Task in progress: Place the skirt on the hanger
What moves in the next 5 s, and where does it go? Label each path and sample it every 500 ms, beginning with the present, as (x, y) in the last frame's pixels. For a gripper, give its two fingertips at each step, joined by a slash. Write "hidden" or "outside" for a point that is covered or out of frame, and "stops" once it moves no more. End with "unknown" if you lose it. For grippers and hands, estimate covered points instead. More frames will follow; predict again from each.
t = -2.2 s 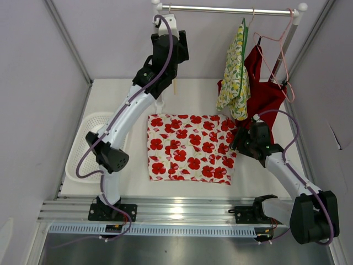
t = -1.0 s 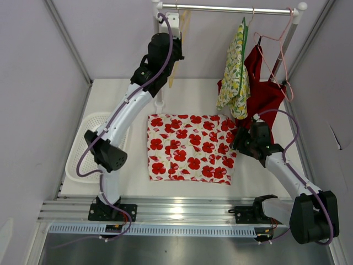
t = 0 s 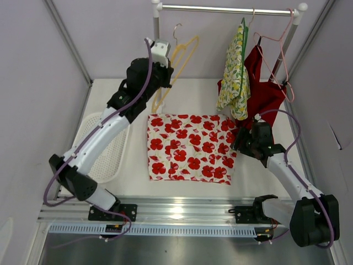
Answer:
yellow hanger: (175, 69) (180, 126) (195, 172) (201, 182) (203, 183) (204, 183) (204, 182) (204, 181) (204, 176) (202, 171) (201, 167)
robot's left gripper: (173, 69)/(173, 69) (170, 130)/(170, 130) (188, 173)/(188, 173) (195, 178)/(195, 178) (194, 180)/(194, 180) (195, 180)/(195, 180) (194, 179)/(194, 179) (194, 178)/(194, 178) (193, 172)/(193, 172) (191, 170)/(191, 170) (189, 166)/(189, 166)
robot's right gripper: (231, 145)/(242, 150) (235, 141)/(247, 145) (230, 148)/(242, 150) (226, 164)/(235, 166) (226, 177)/(233, 179) (224, 181)/(234, 184) (225, 181)/(229, 182) (231, 175)/(231, 175) (234, 167)/(235, 168) (237, 168)/(238, 168) (241, 167)/(242, 167)

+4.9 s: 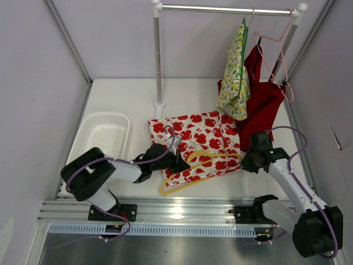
yellow hanger: (201, 168) (201, 166) (200, 164) (200, 164) (200, 164) (201, 163) (201, 163) (201, 163) (202, 162) (204, 160) (204, 159)
robot's left gripper: (189, 166)/(189, 166) (188, 164)/(188, 164) (188, 163)/(188, 163) (188, 163)/(188, 163) (189, 162)/(189, 162) (190, 162)/(190, 162) (190, 162)/(190, 162) (190, 162)/(190, 162) (191, 161)/(191, 161) (193, 159)/(193, 159) (193, 158)/(193, 158)
robot's right gripper: (241, 167)/(242, 167) (242, 166)/(243, 166) (246, 160)/(246, 160) (240, 162)/(248, 168) (203, 166)/(211, 166) (176, 176)/(183, 173) (173, 183)/(179, 179) (176, 180)/(176, 180) (179, 174)/(179, 174) (178, 175)/(178, 175) (181, 188)/(181, 188)

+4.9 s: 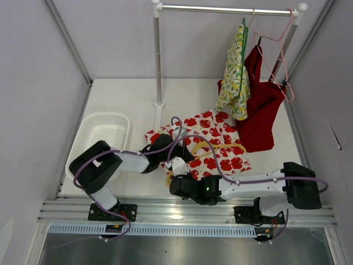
red floral skirt: (200, 146) (197, 149) (193, 151) (188, 152) (188, 152) (187, 152) (183, 152) (186, 155) (187, 156) stops
yellow hanger: (204, 159) (201, 156) (197, 154) (194, 154) (194, 154) (194, 154) (193, 154) (190, 153) (186, 149) (184, 147) (179, 144)
robot's left gripper: (193, 158)/(193, 158) (190, 156)/(190, 156) (186, 153)/(186, 153) (183, 154)/(183, 154) (182, 154)/(182, 154) (182, 155)/(182, 155) (182, 155)/(182, 155) (179, 154)/(179, 154) (175, 151)/(175, 151) (174, 149)/(174, 149) (171, 147)/(171, 147)
robot's right gripper: (180, 187)/(180, 187) (182, 196)/(182, 196) (182, 200)/(183, 200) (191, 167)/(202, 165) (218, 171)/(227, 175) (212, 167)/(222, 171) (214, 165)/(214, 165) (221, 171)/(221, 171) stops

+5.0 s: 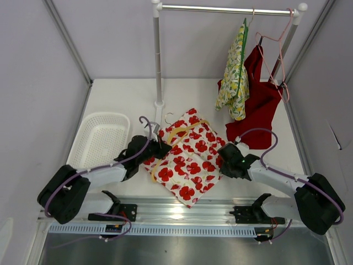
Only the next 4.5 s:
red floral skirt: (186, 158) (184, 158) (181, 158) (171, 139) (168, 120) (182, 99) (190, 76) (177, 72) (182, 70) (176, 70)
yellow hanger: (179, 144) (176, 143) (173, 141) (166, 125) (164, 104) (177, 80) (186, 55) (176, 53) (179, 52) (174, 52)
robot's left gripper: (171, 147)/(171, 147) (168, 146)/(168, 146) (170, 144)/(170, 144) (164, 130)/(164, 130) (158, 107)/(158, 107) (175, 80)/(175, 80) (186, 54)/(186, 54) (176, 49)/(176, 49) (171, 54)/(181, 55) (151, 77)/(165, 78)
robot's right gripper: (223, 171)/(223, 171) (210, 164)/(222, 168) (198, 160)/(208, 161) (205, 146)/(216, 148) (223, 127)/(235, 131) (241, 116)/(253, 120) (238, 111)/(252, 115) (235, 111)/(249, 114) (232, 114)/(246, 116) (224, 121)/(242, 123)

